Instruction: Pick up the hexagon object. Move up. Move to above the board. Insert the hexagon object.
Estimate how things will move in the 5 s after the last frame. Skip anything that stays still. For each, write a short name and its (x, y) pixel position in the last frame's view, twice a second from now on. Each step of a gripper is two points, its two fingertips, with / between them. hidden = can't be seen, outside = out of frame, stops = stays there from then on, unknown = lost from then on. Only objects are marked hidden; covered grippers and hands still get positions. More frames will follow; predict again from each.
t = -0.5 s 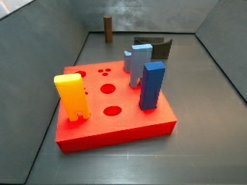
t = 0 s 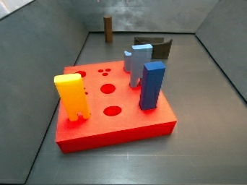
brown hexagonal peg: (108, 29) (108, 29) (108, 29) (107, 29) (102, 29) (102, 29) (102, 29) (102, 20) (106, 9) (110, 0) hidden
gripper: (126, 4)/(102, 3) (114, 8)/(91, 7) (118, 16)/(97, 15) (114, 24)/(94, 24) (108, 27)/(99, 27) (108, 27)/(99, 27) (108, 27)/(99, 27) (108, 18)/(99, 18) (111, 7)/(101, 6) outside outside

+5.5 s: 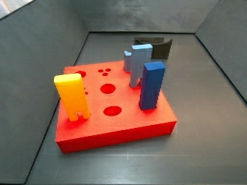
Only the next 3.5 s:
brown hexagonal peg: hidden hidden hidden hidden hidden (94, 8) (80, 30) (75, 47)
gripper: outside outside outside outside outside outside (90, 29)/(72, 29) (84, 45)/(68, 46)

